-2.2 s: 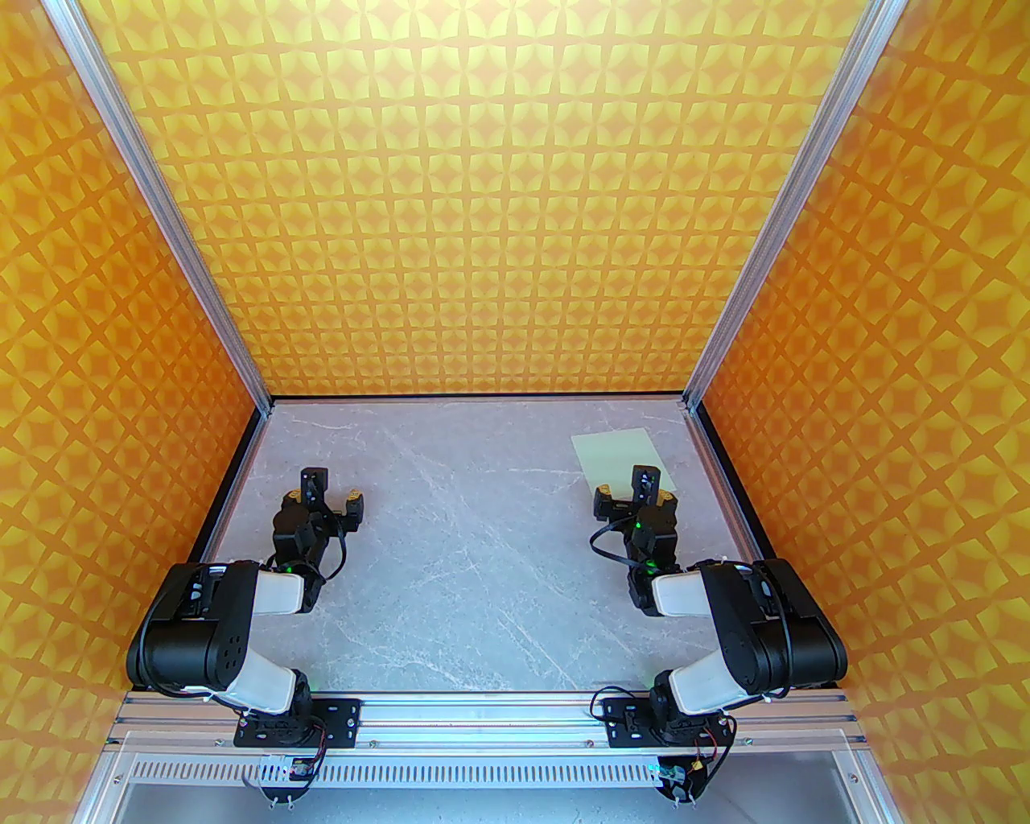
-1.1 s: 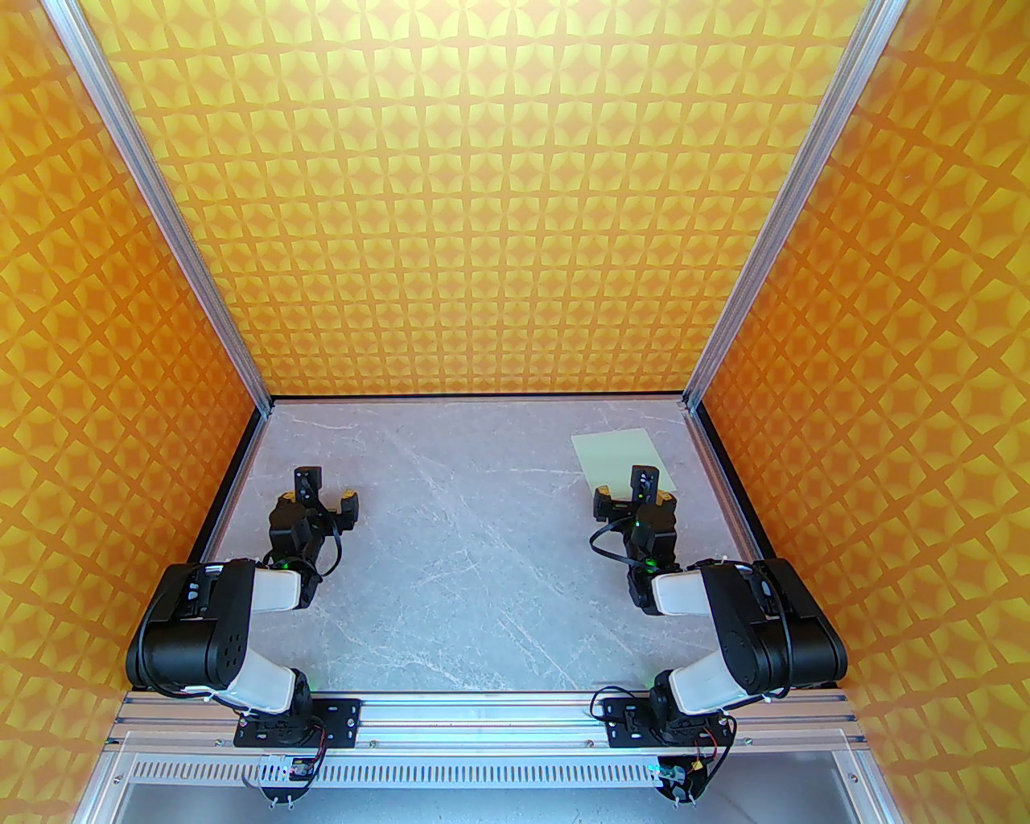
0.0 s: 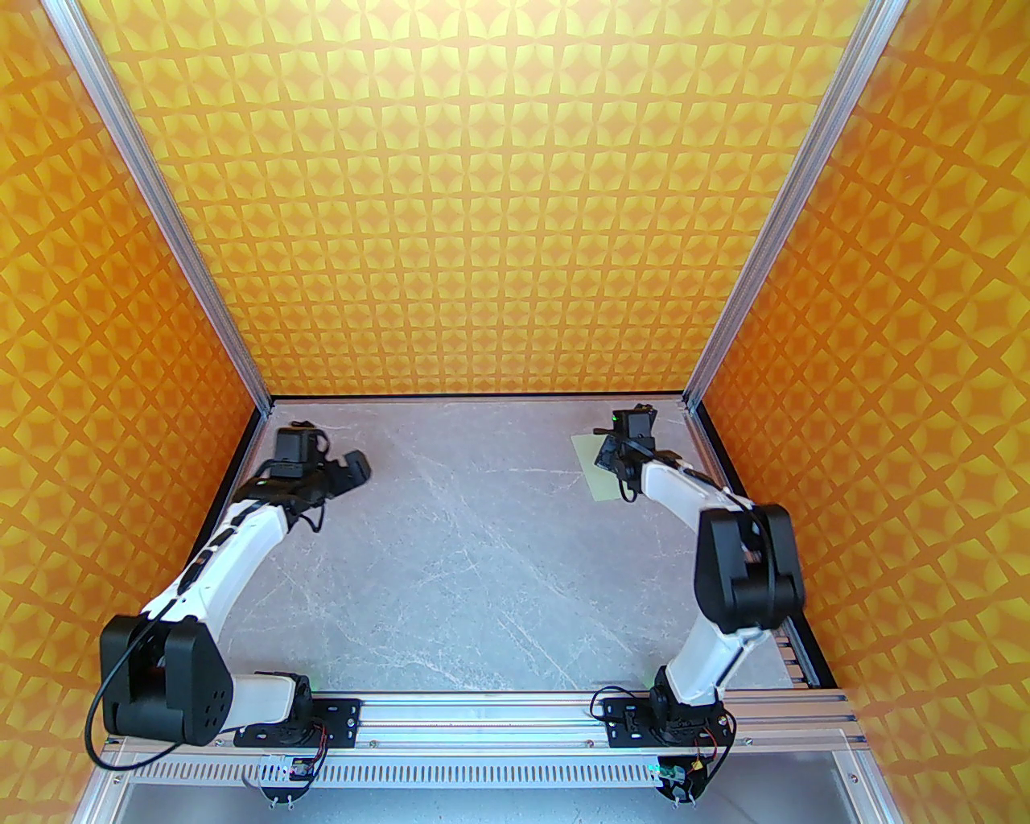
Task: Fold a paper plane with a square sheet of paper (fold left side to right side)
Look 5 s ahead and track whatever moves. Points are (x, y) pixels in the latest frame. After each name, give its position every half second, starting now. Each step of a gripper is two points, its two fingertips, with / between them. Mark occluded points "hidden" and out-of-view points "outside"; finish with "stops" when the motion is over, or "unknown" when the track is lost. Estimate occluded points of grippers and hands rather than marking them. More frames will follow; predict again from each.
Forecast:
light green paper sheet: (621, 463) (621, 463) (597, 475) (501, 509) (476, 519) (472, 522) (470, 525) (470, 529) (471, 532) (477, 528) (482, 523)
left gripper: (348, 473)/(357, 478) (369, 473)/(373, 477) (373, 473)/(377, 476) (372, 491)/(375, 494) (384, 503)/(387, 506) (400, 511)/(403, 515) (414, 519)/(417, 522) (426, 520)/(428, 523) (436, 521)/(438, 525) (443, 520)/(445, 524) (451, 519)/(452, 523)
right gripper: (610, 459)/(616, 455) (609, 464)/(612, 461) (590, 475)/(594, 472) (500, 510)/(503, 507) (488, 514)/(492, 511) (501, 509)/(505, 506) (512, 507)/(515, 504) (514, 515)/(516, 512) stops

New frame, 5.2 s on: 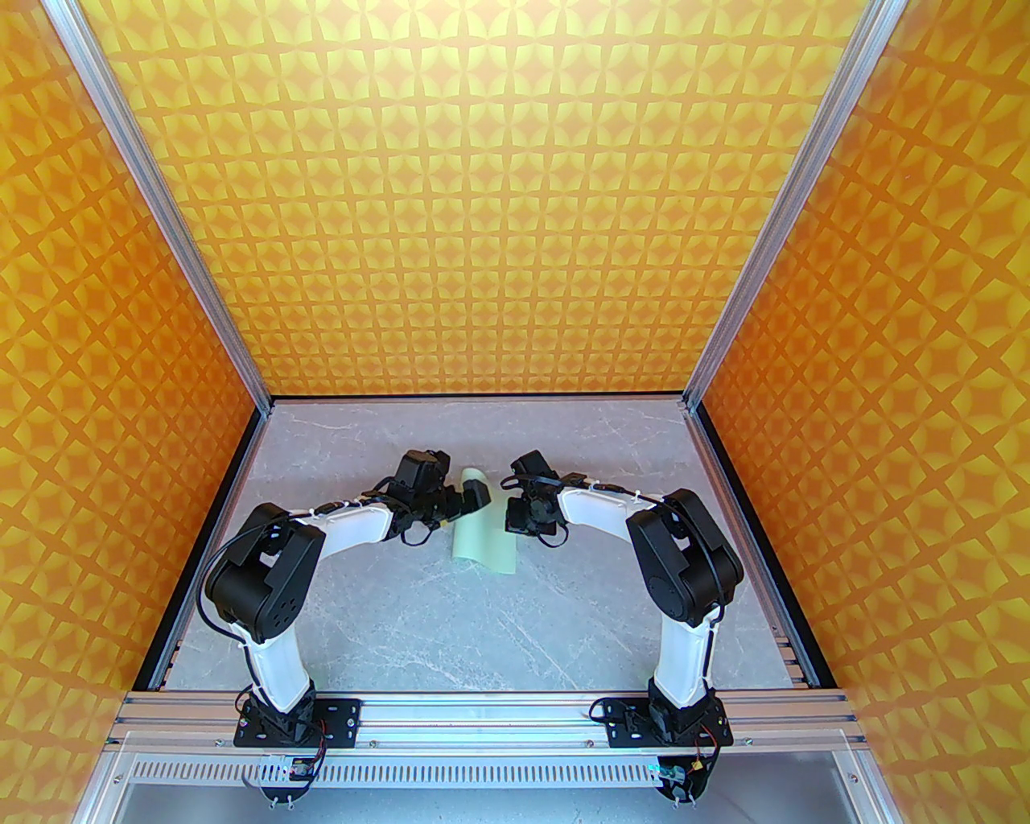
left gripper: (454, 518)/(455, 523) (456, 509)/(449, 528) (458, 501)/(443, 534) (457, 499)/(437, 538) (455, 498)/(439, 528) (467, 490)/(462, 502) (486, 488)/(488, 491) (493, 493)/(495, 497) (498, 497)/(499, 500) (499, 496)/(500, 500) (490, 495)/(491, 499)
right gripper: (515, 521)/(517, 518) (516, 521)/(517, 518) (516, 521)/(518, 518) (516, 518)/(517, 515) (514, 520)/(516, 516) (513, 521)/(515, 518) (513, 521)/(515, 518) (507, 520)/(509, 500) (503, 519)/(506, 493) (503, 519)/(506, 494) (511, 519)/(515, 496)

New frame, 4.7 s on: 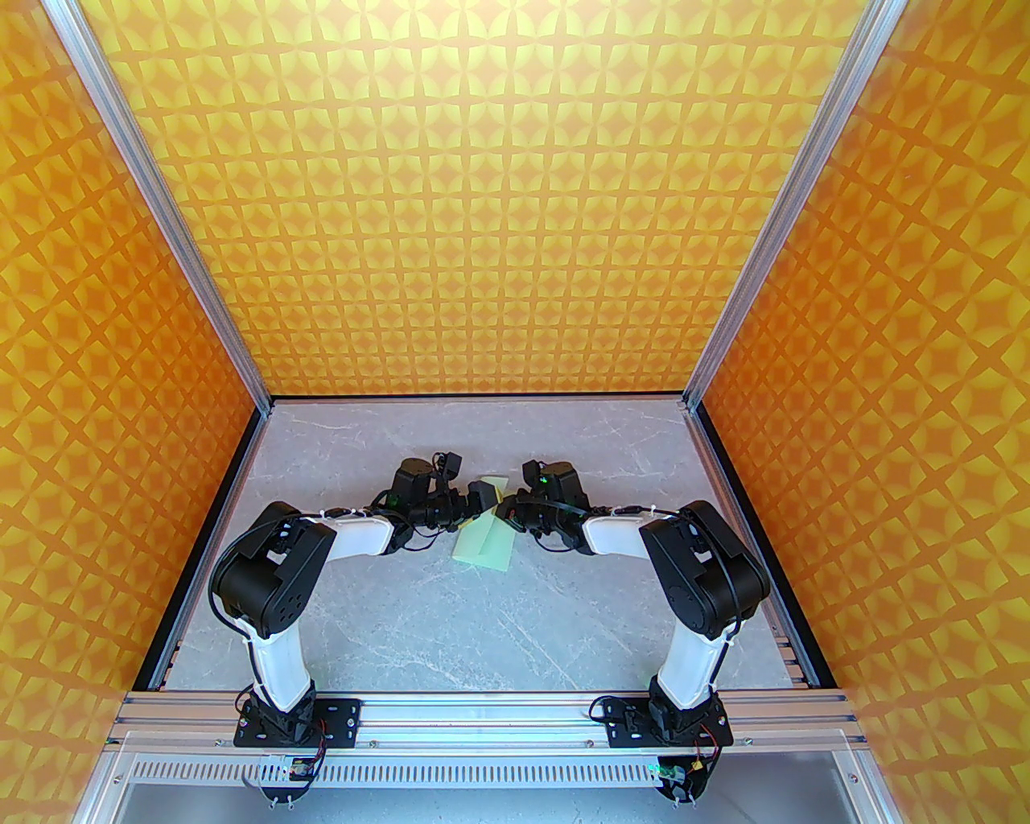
left gripper: (499, 496)/(500, 499) (487, 502)/(489, 506) (484, 514)/(485, 518) stops
right gripper: (504, 520)/(507, 496) (514, 520)/(519, 498) (519, 523)/(525, 500) (520, 524)/(527, 500) (521, 522)/(528, 499) (526, 518)/(534, 497) (527, 518)/(534, 499) (528, 518)/(533, 504) (528, 516)/(530, 509) (526, 516)/(527, 511) (516, 521)/(518, 518)

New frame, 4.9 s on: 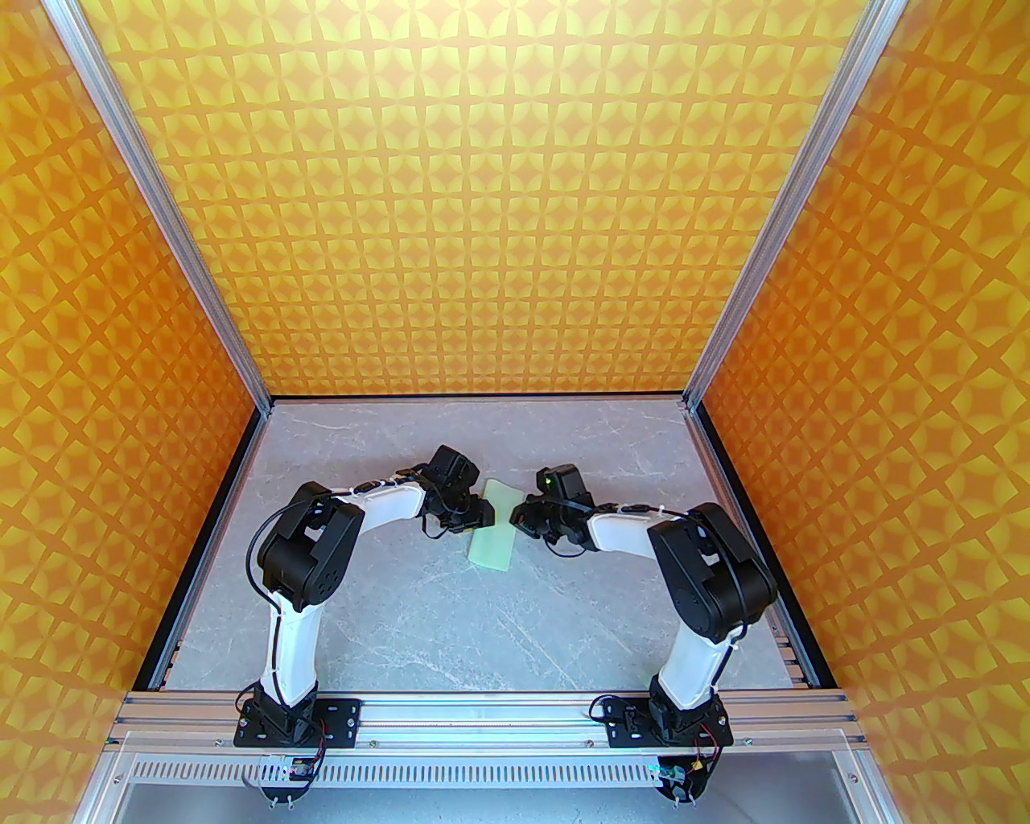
left gripper: (483, 520)/(484, 523) (483, 520)/(484, 523) (468, 496)/(470, 499) (476, 507)/(477, 510) (477, 518)/(479, 521) (472, 520)/(474, 523) (474, 516)/(476, 519) (484, 495)/(486, 499) (478, 499)/(480, 502) (480, 491)/(481, 494) (473, 484)/(475, 487)

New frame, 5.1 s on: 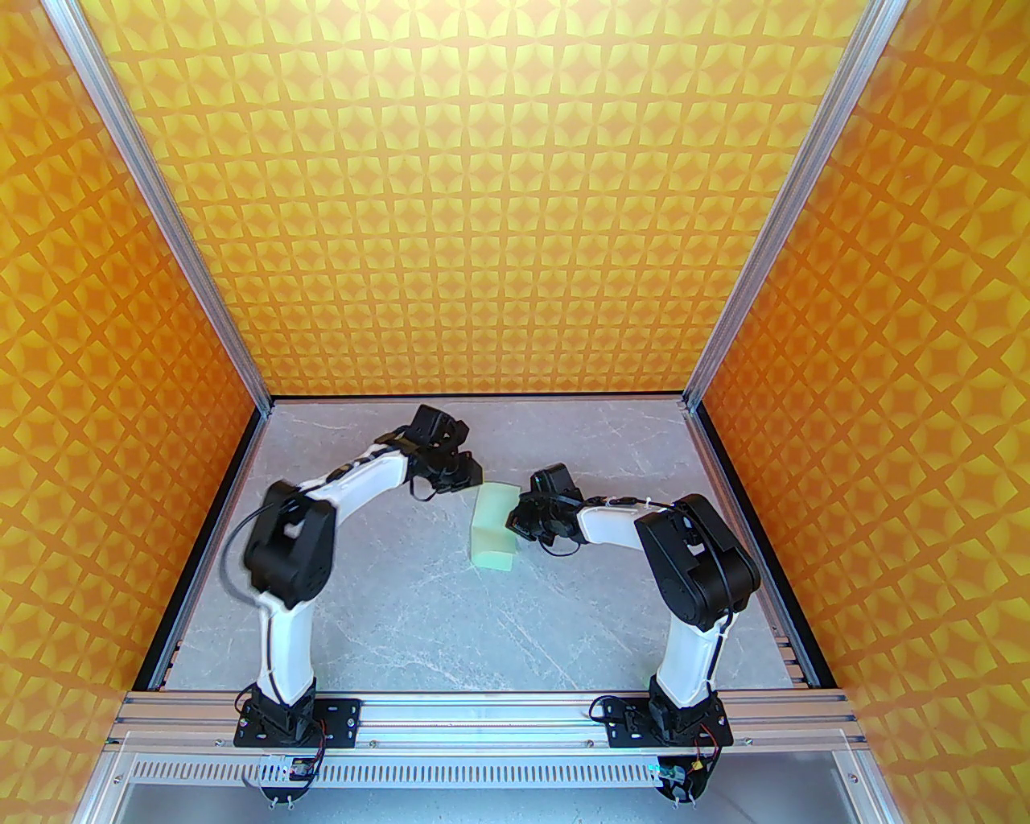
left gripper: (472, 483)/(473, 486) (472, 534)/(474, 537) (468, 547)/(470, 550) (469, 545)/(471, 548) (470, 542)/(471, 545) (468, 537)/(470, 540) (464, 528)/(466, 531) (461, 522)/(462, 525) (464, 548)/(466, 552) (464, 555)/(466, 558) (464, 521)/(466, 524)

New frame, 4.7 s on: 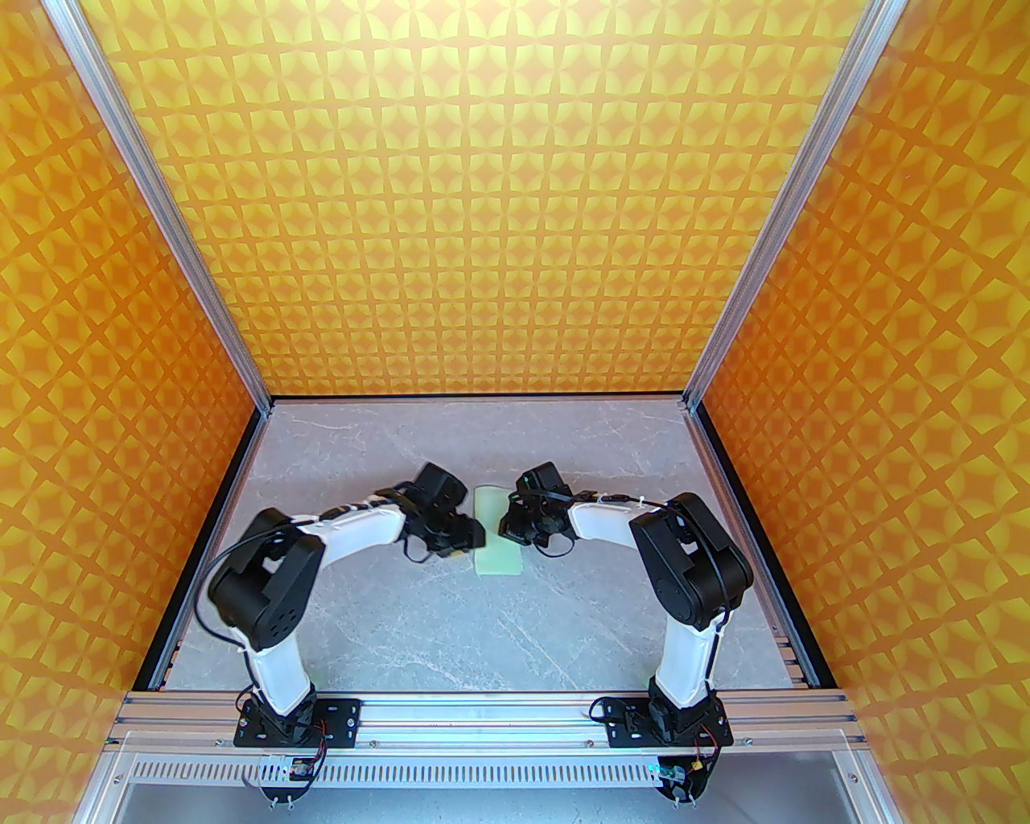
left gripper: (459, 549)/(460, 552) (468, 502)/(470, 505) (470, 508)/(472, 511) (472, 512)/(473, 515) stops
right gripper: (507, 530)/(509, 526) (505, 531)/(507, 528) (499, 531)/(500, 528) (489, 537)/(491, 534) (480, 545)/(482, 542) (477, 552)/(479, 549) (475, 559)/(477, 556) (474, 562)/(475, 559) (477, 548)/(478, 545) stops

